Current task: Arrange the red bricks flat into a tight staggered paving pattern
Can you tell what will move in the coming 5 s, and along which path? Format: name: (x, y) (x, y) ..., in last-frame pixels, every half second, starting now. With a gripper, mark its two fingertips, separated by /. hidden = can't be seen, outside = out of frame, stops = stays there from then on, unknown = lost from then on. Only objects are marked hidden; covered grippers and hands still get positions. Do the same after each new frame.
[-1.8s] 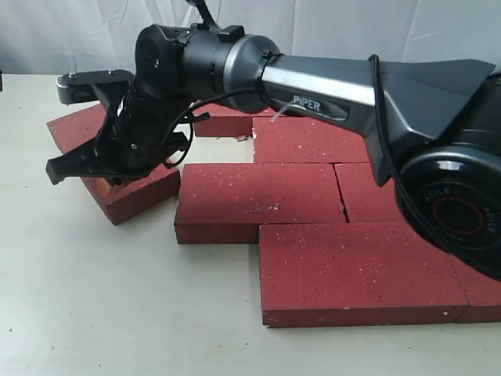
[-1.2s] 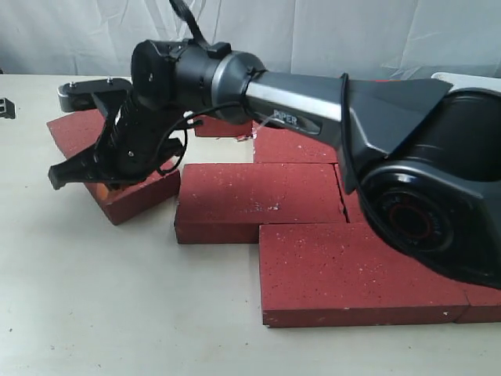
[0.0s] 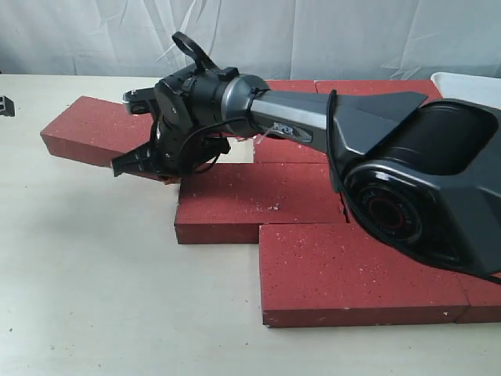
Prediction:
red brick: (121, 138) (121, 138) (121, 138) (121, 138) (127, 141) (127, 141) (130, 146) (131, 148) (146, 148) (161, 149) (176, 149)
robot's left gripper: outside outside (6, 138)/(6, 138) (28, 121)/(28, 121) (47, 145)/(47, 145) (46, 143)/(46, 143) (51, 163)/(51, 162) (39, 146)/(39, 146) (53, 152)/(54, 151) (96, 150)/(96, 150) (109, 150)/(110, 150)
robot's right gripper: (165, 181)/(165, 181) (164, 136)/(164, 136) (163, 129)/(163, 129) (164, 120)/(164, 120) (172, 128)/(172, 128) (166, 168)/(166, 168) (154, 139)/(154, 139) (157, 132)/(157, 132) stops

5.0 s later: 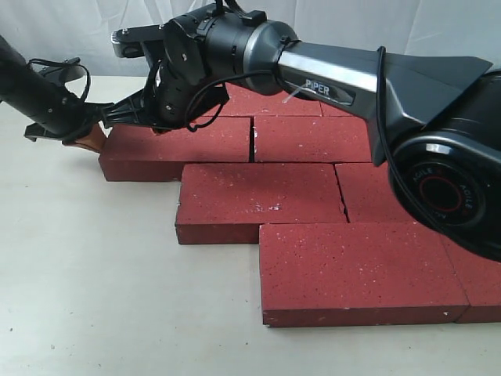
robot's left gripper: (109, 150)/(110, 150) (102, 150)/(102, 150) (107, 160)/(107, 160) (98, 162)/(98, 162) (87, 161)/(87, 161) (44, 136)/(45, 136) (28, 93)/(28, 93) (29, 80)/(30, 80) stops
robot's right gripper: (157, 131)/(157, 131) (158, 132)/(158, 132) (158, 132)/(158, 132) (159, 133)/(159, 133) (162, 138)/(162, 138) (175, 164)/(175, 164) (181, 161)/(181, 161) (183, 160)/(183, 160) (254, 112)/(254, 112) (359, 129)/(359, 129) (454, 150)/(454, 150)

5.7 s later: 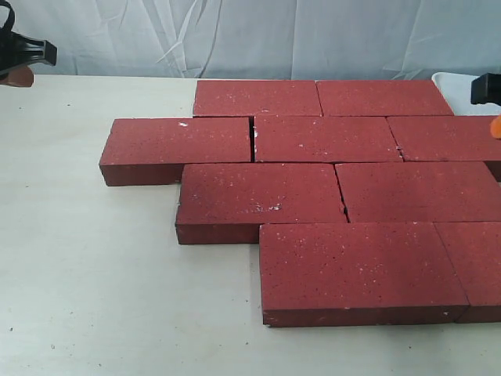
robot's right gripper: (499, 131)/(499, 131) outside outside outside outside outside outside outside outside outside outside

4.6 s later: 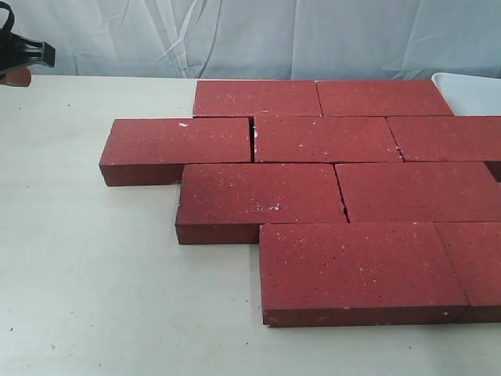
robot's left gripper: (28, 78)/(28, 78) (28, 78)/(28, 78) (28, 78)/(28, 78) (28, 78)/(28, 78) (23, 78)/(23, 78) (4, 55)/(4, 55) outside outside outside outside outside

